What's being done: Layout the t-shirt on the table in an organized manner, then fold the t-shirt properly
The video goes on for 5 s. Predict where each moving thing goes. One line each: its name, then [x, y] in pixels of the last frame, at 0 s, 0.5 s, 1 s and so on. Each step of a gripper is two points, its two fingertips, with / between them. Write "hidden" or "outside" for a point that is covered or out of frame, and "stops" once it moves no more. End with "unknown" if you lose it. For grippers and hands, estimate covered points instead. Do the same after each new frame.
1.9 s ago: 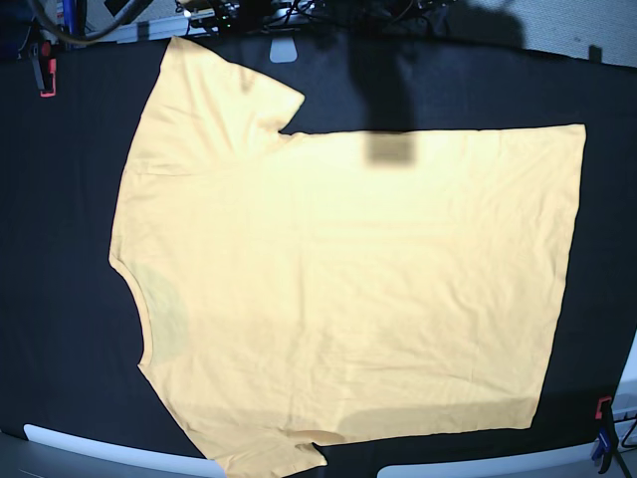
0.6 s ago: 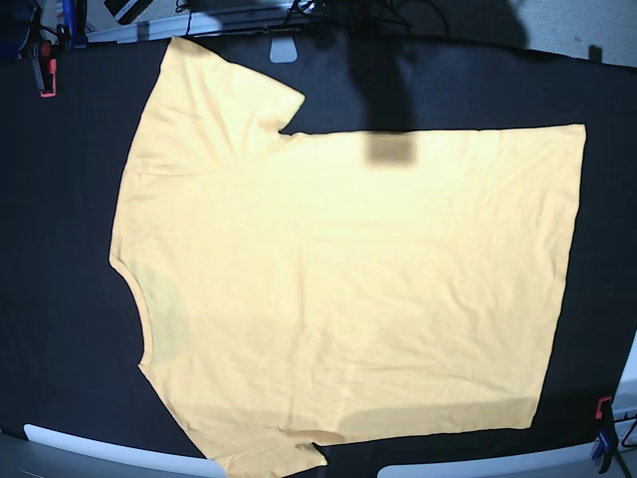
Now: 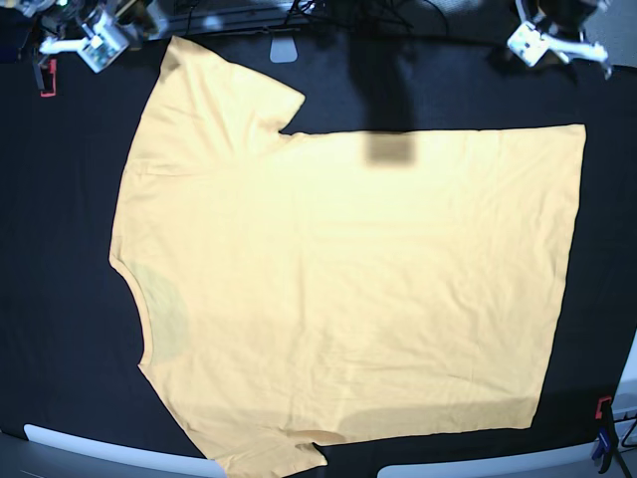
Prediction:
robot's left gripper: [518, 65]/[507, 55] [562, 127]/[548, 108] [550, 149]/[540, 129] [571, 159]/[562, 140] [566, 162]/[558, 142] [575, 168]/[565, 149] [563, 168]/[555, 153] [554, 157]/[554, 157] stops
robot's right gripper: [156, 28]/[143, 40] [135, 84]/[122, 97] [127, 98]/[114, 110] [127, 98]/[114, 110] [127, 97]/[114, 110] [127, 97]/[114, 110] [127, 97]/[114, 109] [127, 97]/[113, 109] [104, 114]/[85, 142] [79, 86]/[69, 111] [140, 96]/[138, 119]

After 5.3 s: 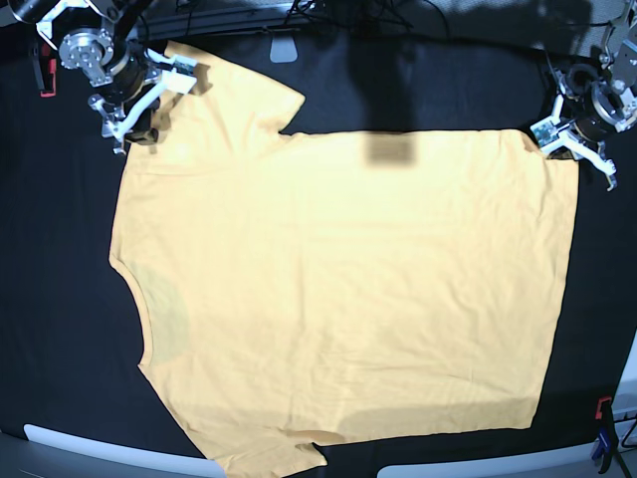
yellow t-shirt: [328, 272] [331, 273] [328, 271] [326, 253] [329, 259] [332, 284] [333, 289] [333, 299] stops
robot's left gripper: [553, 157]/[553, 157] [554, 157]/[554, 157] [554, 153]/[553, 153] [551, 107]/[551, 106] [596, 137]/[595, 137] [601, 189]/[601, 189] [571, 212]/[571, 212] [572, 237]/[572, 237] [562, 254]/[562, 254] [558, 256]/[558, 256] [586, 255]/[563, 243]
robot's right gripper: [158, 113]/[156, 137] [172, 120]/[171, 128] [148, 153]/[148, 154] [126, 116]/[126, 117] [116, 124]/[116, 125] [110, 192]/[110, 193] [130, 232]/[129, 232] [138, 282]/[138, 283] [144, 281]/[144, 281] [144, 281]/[144, 281] [143, 286]/[121, 299]

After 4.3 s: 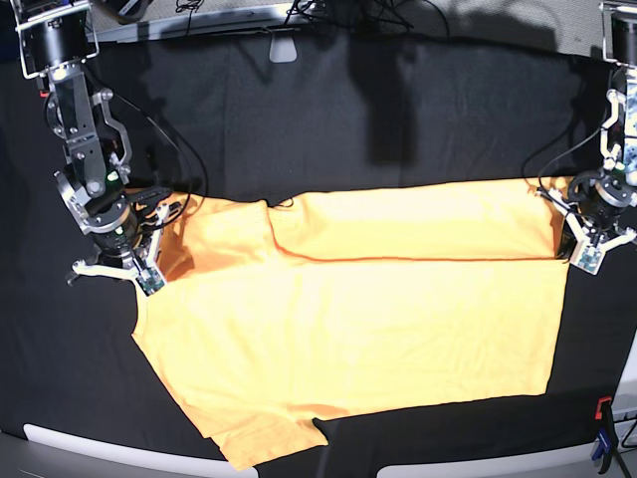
yellow t-shirt: [333, 302] [333, 302] [333, 302] [334, 302] [334, 301] [334, 301] [335, 301] [335, 301] [335, 302] [330, 294] [331, 241]
robot's left gripper: [562, 255]/[562, 255] [572, 259]/[548, 247] [598, 244]/[575, 228] [581, 190]/[562, 167] [568, 197]/[552, 177] [570, 195]/[570, 194] [575, 191]/[574, 190] [575, 191]/[574, 190] [575, 191]/[574, 190] [586, 199]/[585, 198] [576, 113]/[576, 113]
robot's right gripper: [144, 281]/[144, 281] [154, 276]/[134, 289] [135, 278]/[113, 292] [140, 251]/[119, 266] [140, 251]/[119, 266] [133, 238]/[112, 254] [136, 163]/[113, 193] [137, 167]/[116, 196] [132, 215]/[132, 215] [98, 194]/[98, 195] [81, 131]/[81, 132]

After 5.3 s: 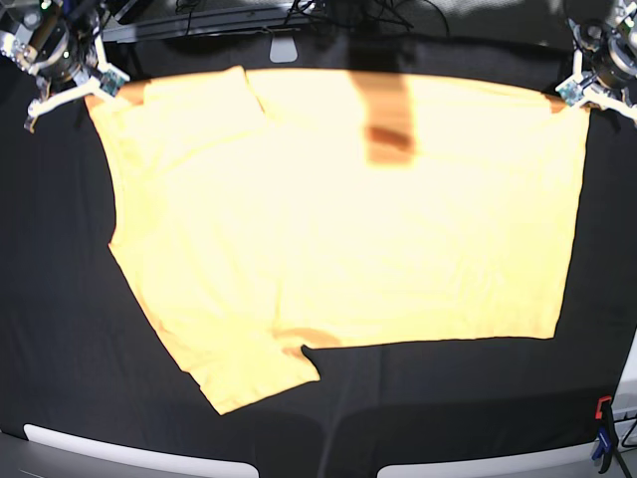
yellow t-shirt: [329, 215] [327, 199] stops
robot's left gripper: [574, 82]/[573, 81] [586, 85]/[574, 62] [616, 124]/[604, 94] [632, 261]/[605, 246] [606, 320]/[584, 323] [569, 301]/[547, 308] [540, 298]/[522, 303] [524, 297]/[523, 297] stops
robot's right gripper: [79, 92]/[79, 92] [71, 64]/[63, 77] [65, 130]/[46, 151] [87, 218]/[64, 230] [130, 264]/[109, 272] [132, 270]/[110, 278] [118, 275]/[97, 284] [117, 303]/[90, 313] [148, 353]/[123, 351] [161, 326]/[135, 328] [152, 292]/[127, 294]

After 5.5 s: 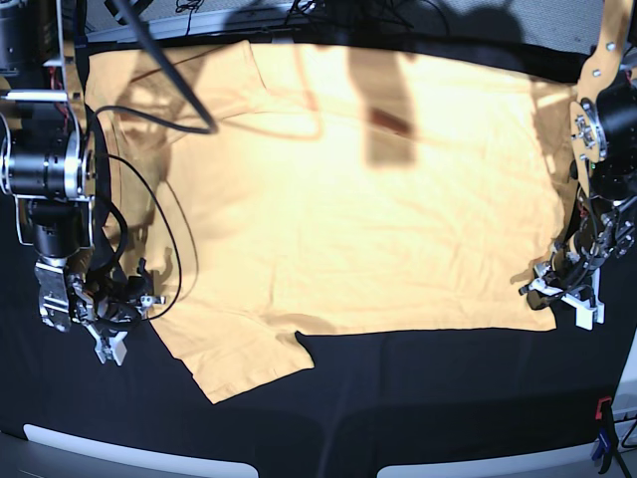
yellow t-shirt: [327, 197] [327, 197] [326, 195] [324, 182] [328, 155] [327, 143] [324, 135] stops
robot's left gripper: [523, 297]/[523, 297] [523, 297]/[523, 297] [537, 290]/[537, 291] [542, 260]/[542, 260] [575, 239]/[574, 239] [582, 200]/[582, 200] [595, 192]/[572, 189] [601, 220]/[577, 217] [592, 225]/[569, 222] stops
robot's right gripper: [164, 293]/[150, 294] [160, 303]/[160, 303] [141, 292]/[141, 292] [145, 260]/[144, 260] [104, 219]/[103, 219] [86, 169]/[85, 170] [93, 166]/[78, 176] [91, 270]/[76, 273] [172, 266]/[158, 269] [183, 253]/[169, 257] [173, 271]/[172, 271]

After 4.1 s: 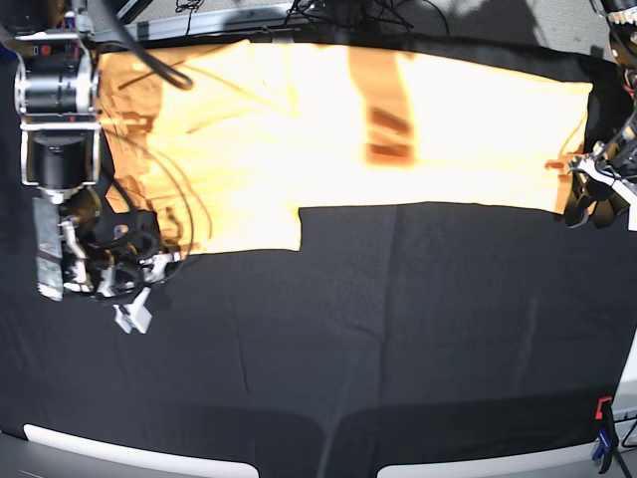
robot's left gripper: [592, 224]/[568, 221] [593, 222]/[569, 219] [593, 222]/[569, 219] [595, 221]/[571, 219] [596, 220]/[572, 218] [596, 220]/[572, 218] [596, 220]/[572, 218] [599, 220]/[575, 217] [608, 166]/[586, 168] [581, 159]/[565, 164] [569, 154]/[555, 158]
robot's right gripper: [179, 257]/[166, 261] [179, 254]/[170, 256] [176, 286]/[176, 286] [208, 198]/[207, 198] [230, 133]/[230, 133] [264, 96]/[263, 97] [278, 79]/[277, 79] [289, 85]/[275, 104] [267, 118]/[251, 137] [267, 118]/[251, 137] [271, 123]/[256, 143]

